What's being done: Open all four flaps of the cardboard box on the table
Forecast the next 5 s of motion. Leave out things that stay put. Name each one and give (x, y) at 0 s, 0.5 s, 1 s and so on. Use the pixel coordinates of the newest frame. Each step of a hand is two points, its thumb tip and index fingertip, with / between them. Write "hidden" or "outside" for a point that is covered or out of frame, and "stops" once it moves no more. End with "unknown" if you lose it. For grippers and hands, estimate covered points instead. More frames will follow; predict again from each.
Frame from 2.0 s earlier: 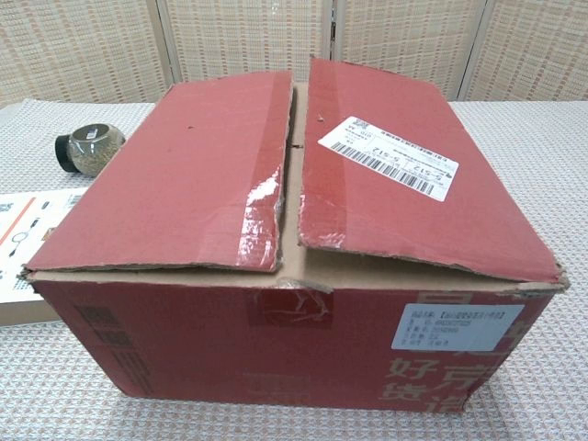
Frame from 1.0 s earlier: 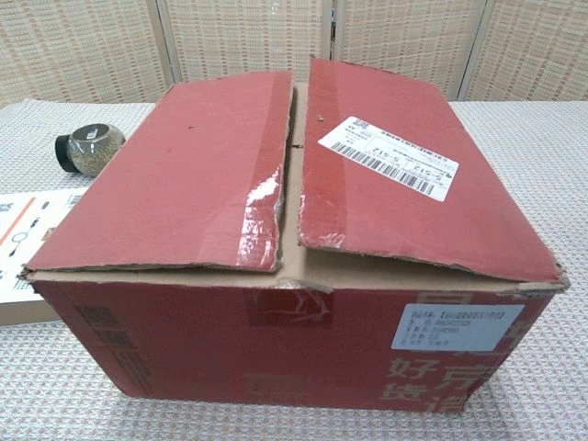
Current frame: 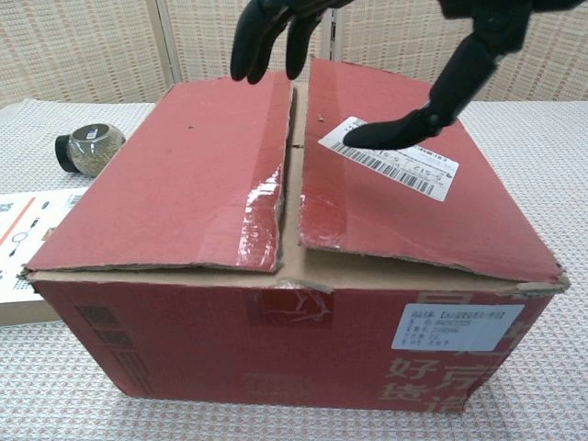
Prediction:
left robot hand: outside outside outside outside outside outside outside outside (147, 0)/(208, 4) (272, 56)/(346, 99) (312, 124)/(348, 158)
right robot hand: (346, 140)/(237, 77) (300, 185)/(226, 151) (300, 175)/(235, 140) (264, 215)/(232, 164) (295, 233)/(282, 180) (375, 149)/(359, 110) (549, 16)/(514, 0) outside outside outside outside

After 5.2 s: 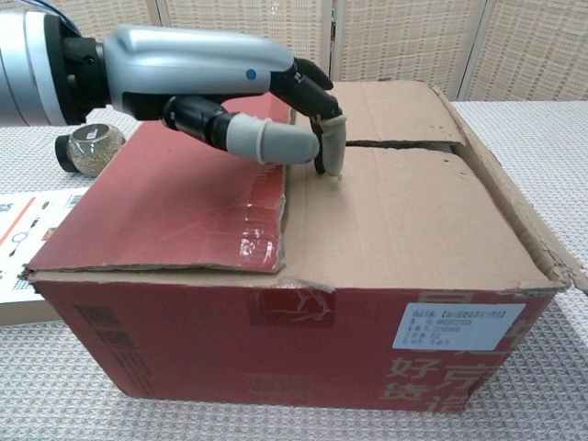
red cardboard box: (295, 237) (295, 237) (286, 239) (281, 240) (281, 240) (281, 240) (281, 240) (281, 240) (281, 240) (283, 235) (283, 233)
left robot hand: (315, 147)/(334, 173) (291, 153)/(295, 173) (231, 44)/(252, 108) (131, 2)/(177, 15) outside outside (0, 96)/(72, 13) (9, 107)/(77, 21) (13, 119)/(79, 30) (10, 122)/(76, 32) (8, 120)/(75, 29)
right robot hand: outside outside outside outside outside outside (526, 92)/(469, 0) (462, 116)/(403, 12) (388, 144)/(340, 33) (383, 119)/(338, 10) outside

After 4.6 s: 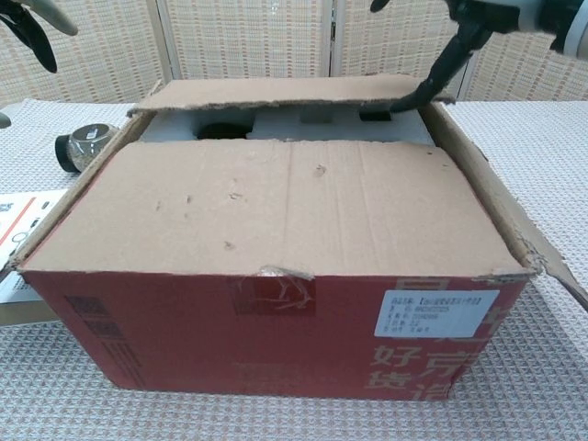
left robot hand: (9, 122)/(75, 32) (7, 119)/(74, 28) (18, 110)/(89, 21) (32, 106)/(107, 18) (112, 78)/(177, 32) (161, 0)/(224, 63) (206, 70)/(245, 118) (217, 63)/(255, 123) (204, 0)/(258, 55) outside outside

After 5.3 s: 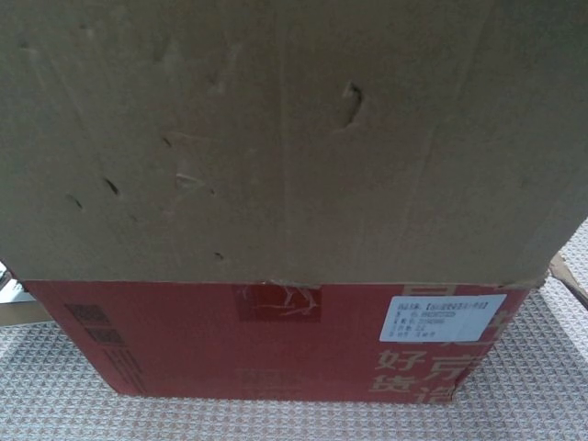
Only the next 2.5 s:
left robot hand: outside outside (46, 0)/(89, 69) (25, 26)/(87, 41) (0, 64)/(63, 30) outside

